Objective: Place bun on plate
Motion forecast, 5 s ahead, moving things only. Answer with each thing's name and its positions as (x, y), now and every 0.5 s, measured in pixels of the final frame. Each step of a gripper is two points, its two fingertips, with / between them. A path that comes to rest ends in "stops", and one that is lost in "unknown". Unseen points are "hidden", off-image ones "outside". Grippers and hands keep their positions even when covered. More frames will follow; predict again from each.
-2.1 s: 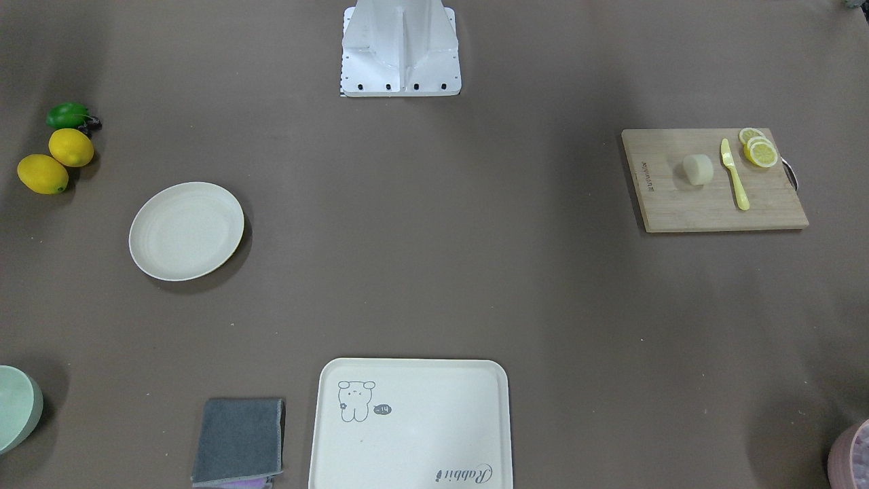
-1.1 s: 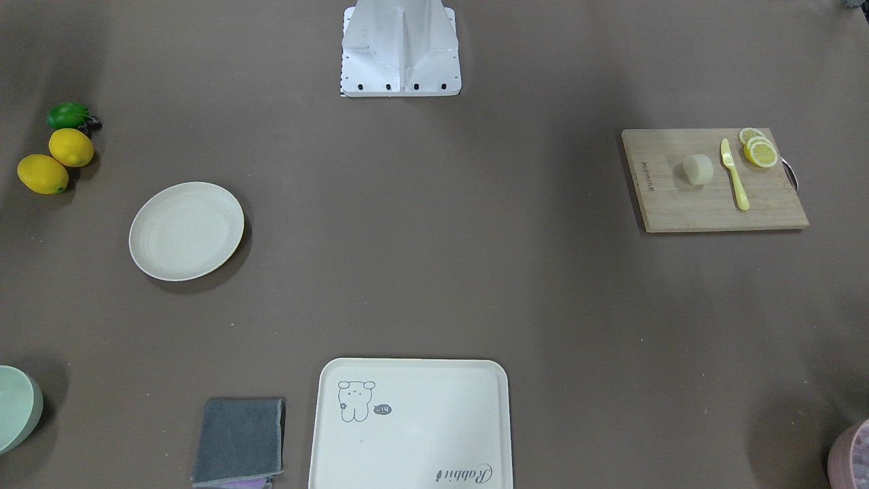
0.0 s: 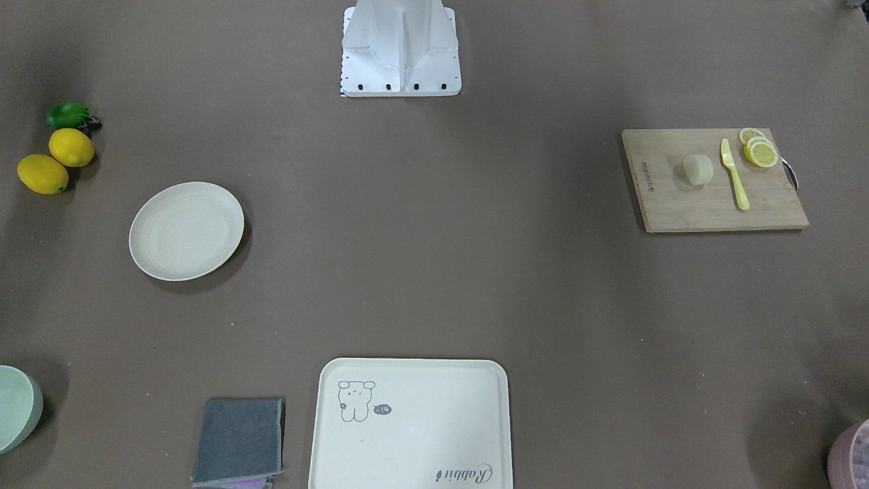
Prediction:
round white plate: (186, 231) (186, 231) (186, 231) (187, 229) (190, 223) (235, 217) (306, 211) (378, 206) (409, 205) (428, 205) (427, 206)
robot's left gripper: outside outside outside outside outside outside outside outside outside outside outside/(868, 141)
robot's right gripper: outside (17, 181)/outside (117, 201)/(73, 206) (163, 205)/(128, 207) (162, 210)/(139, 210) (159, 208)/(156, 208) (212, 210)/(210, 210) (325, 200)/(323, 200) (379, 190)/(377, 190) (389, 189)/(368, 186) (361, 183)/(314, 178)

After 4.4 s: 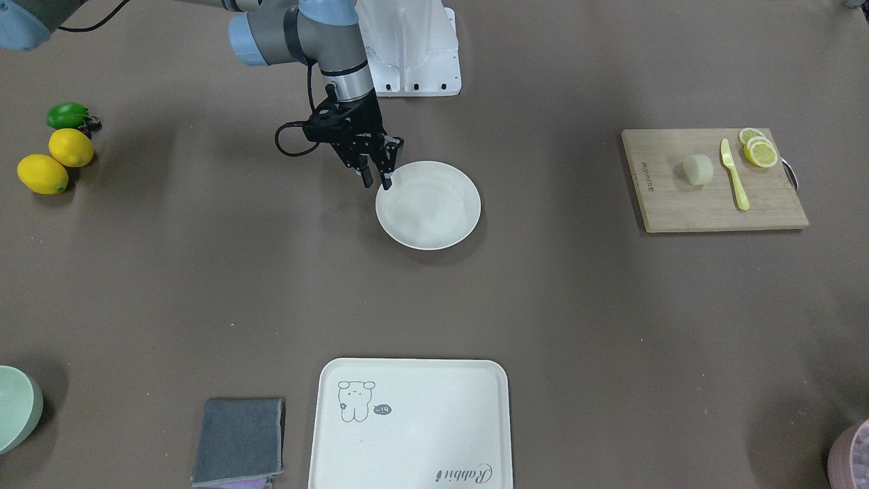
pale steamed bun: (697, 170) (697, 170) (697, 170) (697, 170) (697, 170) (696, 170) (696, 169) (695, 169) (658, 179) (595, 198) (527, 202)
robot's left gripper: outside outside (843, 168)/(794, 159) (789, 172)/(743, 169) (750, 180)/(707, 178) (742, 168)/(701, 166) (729, 168)/(693, 167) (712, 171)/(694, 170) (685, 166)/(673, 164) (602, 201)/(590, 198) (477, 204)/(464, 202)
robot's right gripper: (387, 190)/(373, 188) (374, 180)/(329, 175) (275, 189)/(221, 186) (119, 181)/(56, 186) outside outside outside outside outside outside outside

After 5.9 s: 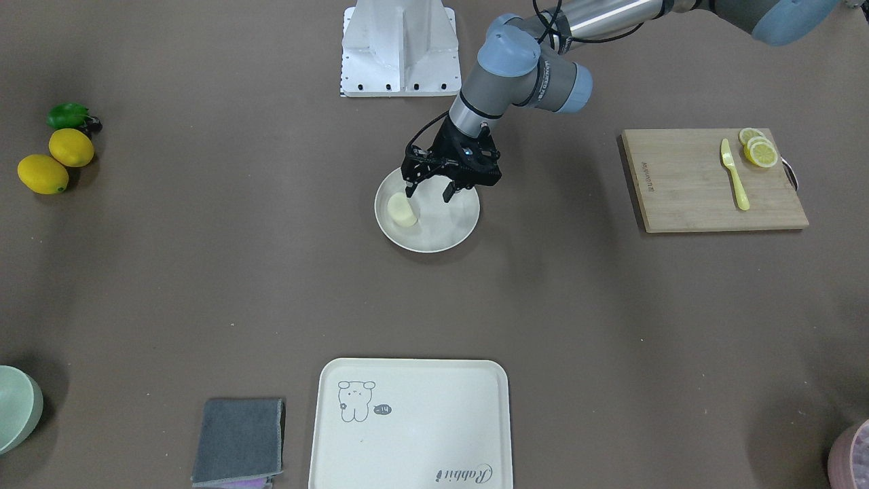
robot's left gripper: (443, 200)/(415, 196) (480, 199)/(435, 196) (599, 192)/(546, 191) (796, 196)/(732, 192) outside outside outside stops

